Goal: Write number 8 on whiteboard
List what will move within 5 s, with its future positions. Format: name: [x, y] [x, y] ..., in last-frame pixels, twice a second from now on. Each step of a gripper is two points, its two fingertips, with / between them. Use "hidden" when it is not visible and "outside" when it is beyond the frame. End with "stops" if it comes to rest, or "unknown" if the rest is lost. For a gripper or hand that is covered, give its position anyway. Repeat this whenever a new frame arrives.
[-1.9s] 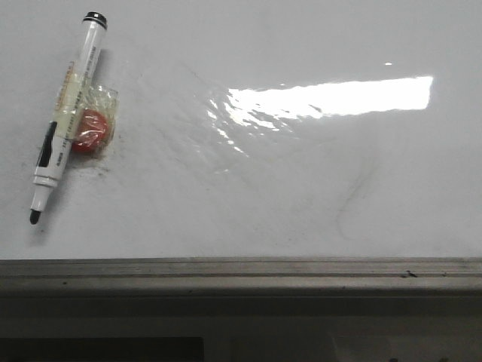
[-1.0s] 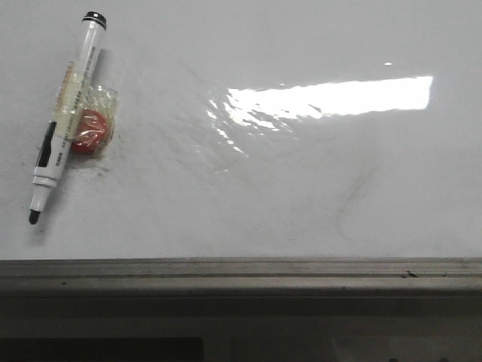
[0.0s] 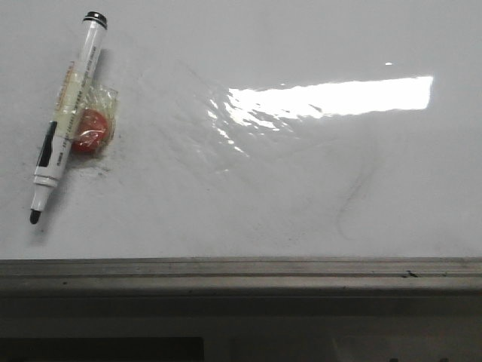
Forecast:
white marker with taped red magnet: [73, 118] [73, 118] [73, 118] [73, 118] [73, 118] [73, 118] [73, 118] [83, 114] [99, 107] [154, 71] [180, 70]
left gripper: outside outside outside outside outside outside [35, 121]/[15, 124] [55, 131]/[35, 128] [88, 147]/[68, 133] [142, 122]/[122, 92] [160, 121]/[143, 83]
right gripper: outside outside outside outside outside outside outside outside outside [459, 97]/[478, 102] [269, 49]/[325, 58]

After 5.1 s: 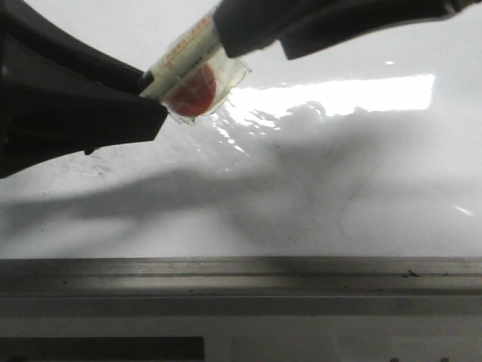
white marker with taped red magnet: [183, 72] [172, 82] [193, 38] [212, 3] [224, 3] [223, 1] [222, 0] [206, 48] [202, 81] [204, 99] [157, 96]
left gripper: [161, 123]/[145, 84] [157, 139]/[137, 98] outside outside outside outside outside outside [187, 179]/[165, 134] [183, 174]/[166, 136] [143, 153]/[127, 137]
right gripper: [221, 38]/[286, 47] [157, 62]/[203, 64] outside outside outside outside outside [204, 21]/[247, 18] [191, 58]/[235, 55] [175, 75]/[239, 75] [163, 60]/[243, 69]

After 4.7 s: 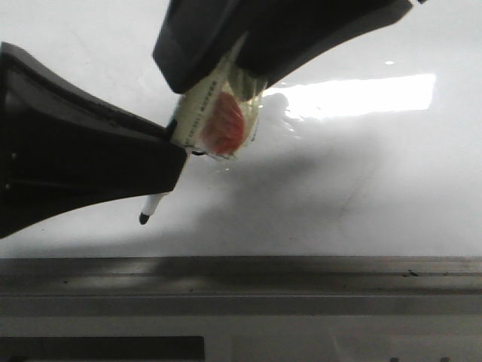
white marker with taped red magnet: [206, 103] [124, 92] [77, 89] [83, 95] stops
left gripper: [181, 170]/[167, 138] [117, 142]/[99, 137] [80, 129]/[60, 139] [77, 100]/[42, 124] outside outside outside outside outside outside outside
right gripper: [168, 77]/[245, 79] [160, 49]/[241, 62] [155, 32]/[240, 51] [178, 32]/[229, 45] outside outside outside outside outside outside outside

